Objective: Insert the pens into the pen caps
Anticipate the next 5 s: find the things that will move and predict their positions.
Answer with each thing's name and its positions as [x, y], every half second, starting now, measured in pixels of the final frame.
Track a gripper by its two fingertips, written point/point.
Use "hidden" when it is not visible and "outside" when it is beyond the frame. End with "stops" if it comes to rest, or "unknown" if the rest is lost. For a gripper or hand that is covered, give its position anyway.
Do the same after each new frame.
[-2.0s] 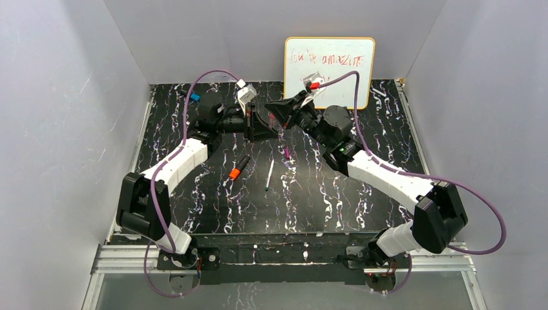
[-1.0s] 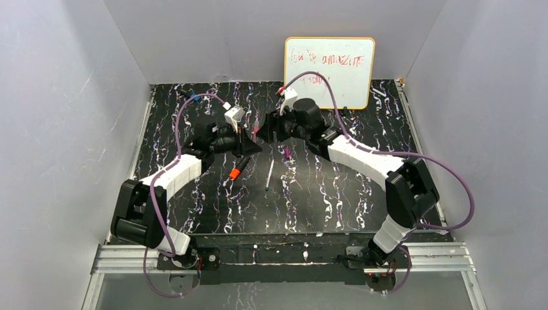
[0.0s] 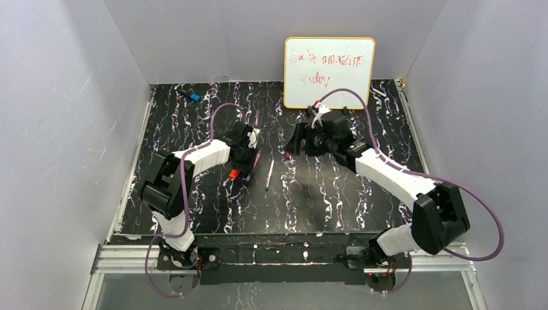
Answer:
white pen: [270, 175] [270, 175] [267, 174] [267, 173] [267, 155] [265, 131] hidden hidden [238, 147] [242, 149] [242, 150]
robot's left gripper: [248, 172]/[252, 172] [243, 159]/[251, 160] [227, 144]/[236, 144] [228, 151]/[237, 152] [231, 155]/[239, 156] [261, 161]/[265, 162] [272, 150]/[277, 151] [277, 146]/[278, 146] [255, 157]/[256, 157] [246, 163]/[247, 163] [247, 162]/[247, 162]
robot's right gripper: [284, 148]/[301, 149] [264, 174]/[278, 177] [265, 168]/[274, 170] [266, 168]/[274, 169] [271, 169]/[271, 169] [266, 129]/[266, 129] [270, 131]/[270, 131] [271, 130]/[275, 131] [286, 127]/[303, 130] [282, 150]/[289, 149] [282, 155]/[289, 153]

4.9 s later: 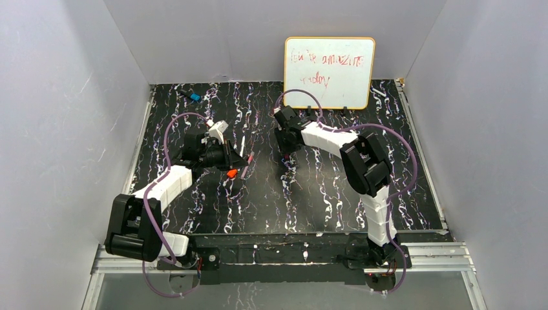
white pen: [242, 150] [242, 150] [250, 153] [266, 153] [269, 149] stops
magenta pen cap: [287, 154] [287, 154] [284, 136] [278, 116] [272, 121] [268, 127] stops
robot's left gripper: [247, 163]/[248, 163] [248, 163]/[248, 163] [254, 167]/[254, 167] [277, 167]/[277, 167] [278, 163]/[278, 163] [278, 163]/[278, 163] [278, 163]/[278, 163] [278, 163]/[278, 163] [278, 163]/[278, 163] [277, 162]/[277, 162] [277, 152]/[278, 153]
robot's right gripper: [282, 153]/[289, 151] [286, 149]/[287, 149] [284, 141]/[286, 141] [277, 108]/[279, 108] [268, 118]/[270, 117] [267, 119]/[269, 119] [266, 120]/[267, 120] [268, 117]/[270, 117] [268, 121]/[270, 121] [270, 123]/[272, 122] [274, 119]/[276, 119]

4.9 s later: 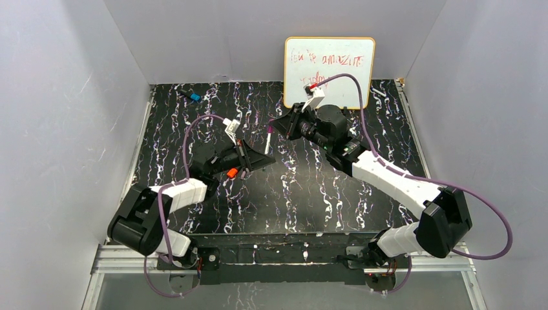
white pen: [267, 146] [270, 140] [267, 135] [266, 137] [268, 140] [269, 140] [269, 140] [269, 141] [269, 141] [270, 146] [268, 147]
robot's left gripper: [274, 158]/[274, 159] [277, 148]/[277, 148] [273, 144]/[273, 144] [273, 146]/[274, 146] [275, 148]/[275, 148] [275, 149]/[275, 149] [274, 149]/[275, 150] [274, 150]/[274, 151] [274, 150]/[274, 150] [275, 156]/[275, 156] [278, 156]/[278, 156]
robot's right gripper: [271, 122]/[273, 122] [275, 118]/[277, 118] [266, 136]/[276, 133] [280, 118]/[292, 114] [267, 116]/[277, 111] [266, 113]/[272, 110] [264, 116]/[272, 112] [266, 116]/[269, 115] [267, 117]/[269, 117] [264, 124]/[266, 123] [258, 125]/[260, 124]

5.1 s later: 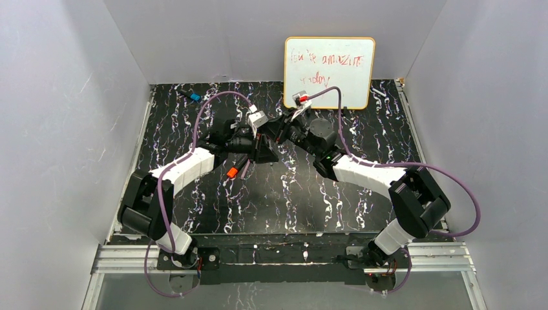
white pen: [267, 147] [267, 146] [267, 146] [267, 143] [267, 138] [264, 134] [262, 134] [259, 136] [253, 141] [250, 151] [253, 153]
robot's left gripper: [278, 156]/[278, 157] [277, 156]/[277, 156] [276, 157]/[276, 158] [275, 152]/[275, 152] [271, 147]/[271, 147] [271, 140]/[272, 141] [268, 135]/[269, 137] [266, 134]/[267, 135] [265, 131]/[266, 132] [264, 129]/[265, 130] [260, 143]/[261, 143]
robot's right gripper: [257, 126]/[260, 125] [260, 124]/[262, 123] [261, 127]/[263, 126] [264, 123]/[266, 121] [267, 122]/[270, 120] [267, 118]/[269, 117] [266, 117]/[268, 116] [264, 117]/[266, 116] [263, 118]/[265, 117] [258, 126]/[259, 125] [257, 139]/[263, 138]

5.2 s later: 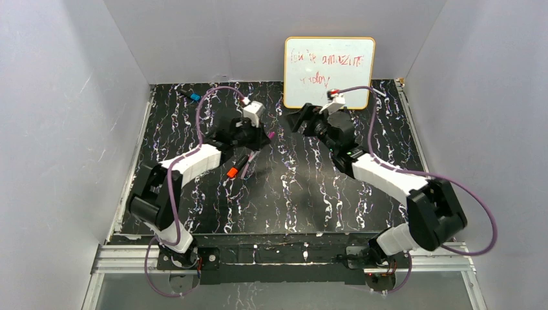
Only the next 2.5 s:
white pen: [255, 152] [257, 167] [256, 172] stops
magenta pen cap: [270, 136] [268, 153] [266, 158] stops
robot's left gripper: [269, 139]/[270, 140] [259, 159]/[261, 159] [251, 156]/[264, 158] [267, 124]/[267, 124] [219, 127]/[242, 129] [210, 134]/[231, 132]
robot's right gripper: [285, 115]/[303, 117] [310, 138]/[330, 141] [314, 142]/[337, 146] [328, 149]/[328, 149] [312, 139]/[336, 139] [312, 136]/[336, 134]

